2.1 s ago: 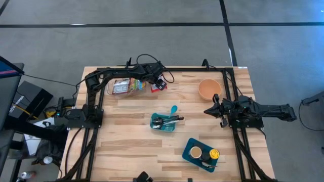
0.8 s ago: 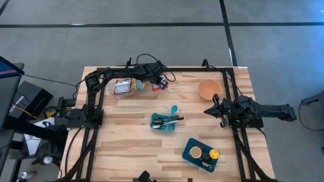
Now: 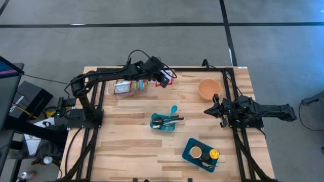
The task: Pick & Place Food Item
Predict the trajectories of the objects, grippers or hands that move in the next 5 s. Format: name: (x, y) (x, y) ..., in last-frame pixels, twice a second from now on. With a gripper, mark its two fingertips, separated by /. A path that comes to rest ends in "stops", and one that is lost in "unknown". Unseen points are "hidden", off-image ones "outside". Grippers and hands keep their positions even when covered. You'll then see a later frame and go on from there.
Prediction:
red and white snack packet: (165, 78) (157, 74) (140, 75) (128, 81) (120, 84) stops
robot's left gripper: (165, 76)/(165, 76) (158, 71)/(158, 71) (142, 71)/(142, 71) (129, 73)/(129, 73) (118, 77)/(118, 77) (117, 80)/(117, 80) (118, 79)/(118, 79) (117, 82)/(117, 82) (119, 83)/(120, 83) (118, 82)/(121, 83) (125, 77)/(128, 77)

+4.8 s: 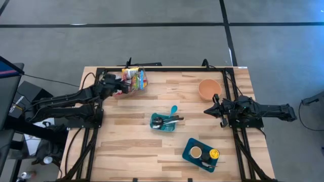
robot's left gripper: (121, 79)/(124, 80) (130, 74)/(132, 75) (139, 85)/(139, 85) (140, 89)/(140, 89) (140, 88)/(140, 88) (139, 86)/(139, 86) (126, 83)/(126, 83) (119, 84)/(119, 84) (114, 84)/(114, 84) (109, 85)/(109, 85) (107, 86)/(107, 86)

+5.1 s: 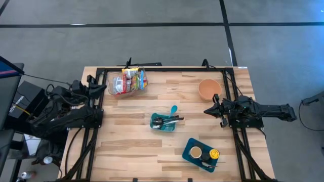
robot's left gripper: (108, 85)/(108, 85) (118, 88)/(118, 88) (123, 89)/(123, 89) (124, 90)/(124, 90) stops
robot's right gripper: (204, 112)/(204, 112) (204, 112)/(204, 112) (204, 112)/(204, 112) (204, 112)/(204, 112) (204, 112)/(204, 112) (204, 112)/(204, 112) (204, 109)/(204, 109) (203, 100)/(203, 100) stops

